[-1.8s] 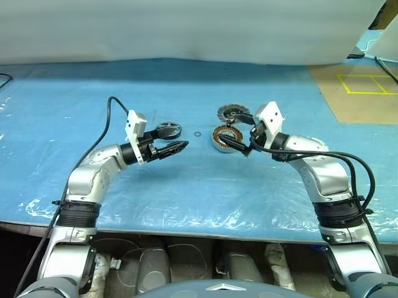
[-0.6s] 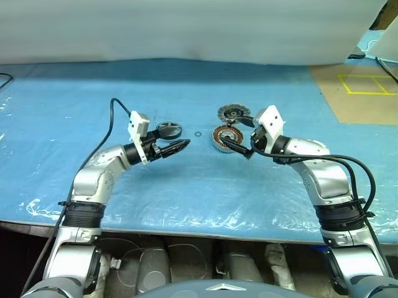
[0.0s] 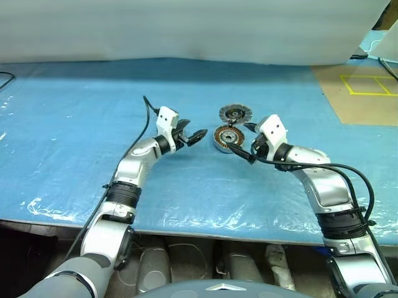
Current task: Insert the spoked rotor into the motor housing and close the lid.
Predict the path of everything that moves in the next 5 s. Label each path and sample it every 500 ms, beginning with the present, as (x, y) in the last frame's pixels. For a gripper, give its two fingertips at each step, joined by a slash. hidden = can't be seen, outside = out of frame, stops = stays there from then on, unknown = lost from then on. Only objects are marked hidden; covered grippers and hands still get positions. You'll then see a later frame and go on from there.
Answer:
motor housing with copper coils: (229, 138) (229, 138) (228, 138) (227, 138) (226, 139) (222, 146) (218, 153) (214, 158) (212, 159) (213, 160) (216, 160)
round notched motor lid: (236, 114) (236, 114) (235, 114) (234, 114) (233, 114) (227, 120) (222, 126) (216, 131) (213, 134) (215, 134) (219, 134)
left gripper: (191, 120)/(208, 130) (190, 122)/(205, 133) (187, 131)/(200, 145) (184, 140)/(195, 158) (183, 145)/(193, 164) (184, 145)/(194, 164) (185, 145)/(195, 163) (185, 145)/(195, 163) (181, 142)/(192, 159) (175, 132)/(188, 145) (186, 124)/(200, 136)
right gripper: (243, 124)/(226, 144) (243, 125)/(227, 147) (237, 126)/(228, 151) (231, 127)/(229, 155) (227, 132)/(229, 162) (225, 139)/(227, 165) (222, 146)/(224, 169) (219, 152)/(221, 174) (214, 152)/(218, 178) (220, 153)/(221, 177) (237, 153)/(230, 171)

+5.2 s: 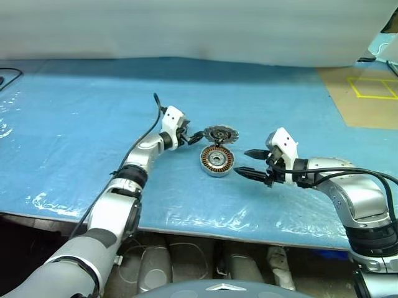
motor housing with copper coils: (217, 160) (221, 160) (224, 161) stops
round notched motor lid: (221, 134) (232, 135) (235, 137) stops
small black ring washer: hidden hidden (208, 134) hidden hidden hidden hidden (216, 151) (223, 159) (226, 159) (227, 161)
left gripper: (190, 121)/(205, 133) (201, 120)/(218, 129) (206, 129)/(221, 137) (209, 132)/(217, 136) (210, 134)/(214, 136) (209, 135)/(212, 138) (193, 132)/(195, 136) (216, 147)/(216, 155) (223, 155)/(224, 163) (226, 155)/(226, 162) (227, 158)/(228, 165)
right gripper: (244, 153)/(233, 169) (247, 156)/(235, 171) (247, 156)/(235, 171) (247, 158)/(235, 173) (247, 159)/(235, 173) (244, 157)/(231, 171) (251, 156)/(239, 173) (236, 160)/(228, 183) (241, 160)/(231, 181) stops

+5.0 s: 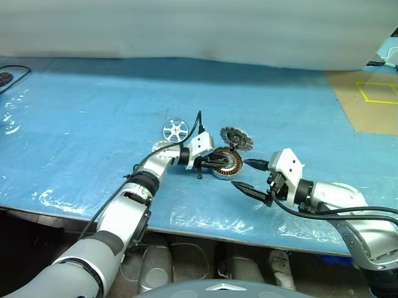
motor housing with copper coils: (226, 163) (226, 163) (226, 163) (226, 163) (223, 161) (222, 161) (220, 161) (219, 161) (215, 160) stops
round notched motor lid: (237, 139) (237, 139) (237, 139) (236, 140) (235, 138) (234, 138) (231, 137) (229, 136) (225, 135) stops
spoked rotor: (176, 131) (176, 131) (176, 131) (175, 131) (175, 131) (174, 131) (172, 132) (170, 132) (167, 133) stops
left gripper: (227, 158)/(228, 165) (227, 157)/(228, 164) (228, 158)/(228, 164) (227, 151)/(229, 166) (213, 143)/(216, 157) (200, 137)/(204, 150) (194, 147)/(198, 160) (189, 155)/(193, 167) (191, 154)/(196, 166) stops
right gripper: (243, 161)/(231, 181) (244, 161)/(232, 181) (245, 161)/(233, 181) (243, 160)/(231, 181) (242, 160)/(231, 179) (241, 159)/(230, 177) (224, 152)/(218, 161) (210, 147)/(208, 150) (207, 147)/(204, 150) stops

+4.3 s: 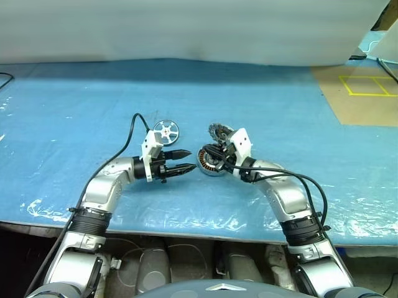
right gripper: (205, 145)/(203, 148) (205, 145)/(203, 148) (205, 145)/(203, 148) (203, 142)/(201, 144) (205, 146)/(203, 149) (208, 147)/(206, 150) (208, 151)/(206, 153) (211, 146)/(209, 148) (210, 146)/(208, 148) (210, 147)/(208, 150) (215, 143)/(214, 146)

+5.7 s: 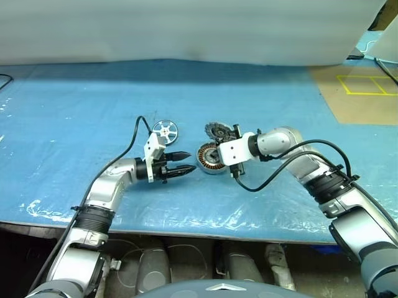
motor housing with copper coils: (213, 158) (213, 158) (213, 158) (214, 161) (214, 163) (219, 162) (217, 162) (218, 163) (219, 163) stops
small black ring washer: (213, 155) (213, 155) (213, 155) hidden hidden hidden hidden hidden hidden (220, 161) (222, 160)
left gripper: (192, 155)/(197, 167) (191, 156)/(197, 168) (191, 156)/(196, 168) (190, 156)/(195, 168) (190, 156)/(195, 168) (190, 156)/(194, 168) (190, 156)/(195, 168) (189, 156)/(194, 168) (188, 155)/(193, 168) (184, 149)/(189, 161) (176, 139)/(181, 150)
right gripper: (213, 153)/(213, 156) (213, 153)/(213, 156) (215, 153)/(215, 156) (213, 157)/(213, 160) (212, 159)/(212, 162) (218, 157)/(218, 160) (215, 156)/(214, 159) (214, 156)/(213, 159) (215, 151)/(214, 154) (220, 152)/(218, 154) (223, 159)/(221, 162)

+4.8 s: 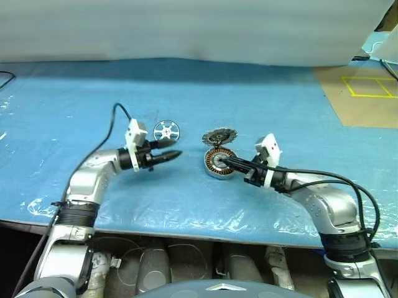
round notched motor lid: (220, 137) (222, 137) (224, 137) stops
spoked rotor: (167, 133) (169, 133) (171, 132) (173, 132) (173, 130) (172, 129) (170, 129) (168, 129) (172, 133) (173, 142) (175, 146)
left gripper: (177, 141)/(182, 152) (175, 135)/(180, 146) (174, 129)/(177, 141) (174, 125)/(177, 137) (175, 125)/(177, 135) (173, 126)/(175, 134) (171, 127)/(172, 133) (169, 128)/(170, 133) (173, 130)/(173, 135) (173, 138)/(173, 144) (174, 142)/(174, 149)
right gripper: (224, 158)/(222, 161) (222, 161)/(220, 163) (220, 163)/(219, 166) (218, 166)/(217, 169) (218, 166)/(216, 169) (219, 166)/(217, 169) (220, 167)/(218, 170) (221, 168)/(219, 170) (221, 168)/(219, 170) (225, 162)/(224, 164) (229, 158)/(227, 161)

